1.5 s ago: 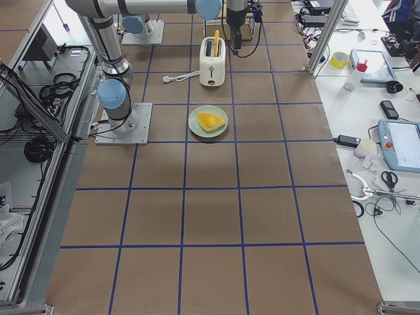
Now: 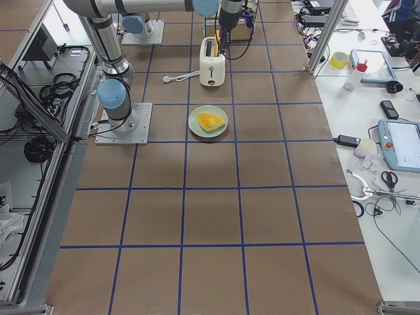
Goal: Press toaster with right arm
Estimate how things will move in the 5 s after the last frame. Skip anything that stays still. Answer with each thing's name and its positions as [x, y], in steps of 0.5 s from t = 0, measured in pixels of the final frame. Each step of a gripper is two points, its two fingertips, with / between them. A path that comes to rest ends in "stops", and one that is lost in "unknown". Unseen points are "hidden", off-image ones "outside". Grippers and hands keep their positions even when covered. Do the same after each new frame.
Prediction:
robot's right gripper: [222, 50]/[223, 54] [216, 48]/[216, 48] [215, 56]/[215, 56] [214, 63]/[214, 64] [212, 67]/[212, 67] [213, 66]/[213, 66] [212, 66]/[212, 67] [212, 68]/[212, 68] [212, 69]/[212, 69] [212, 72]/[212, 72] [212, 74]/[212, 74]

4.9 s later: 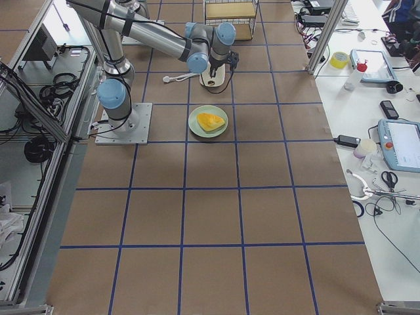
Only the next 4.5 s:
robot's right gripper: [212, 74]/[212, 74] [212, 75]/[212, 75] [212, 76]/[212, 76] [213, 76]/[213, 76] [217, 72]/[217, 72] [223, 56]/[223, 57] [227, 50]/[227, 53] [234, 38]/[233, 50] [235, 34]/[234, 47] [235, 34]/[234, 47]

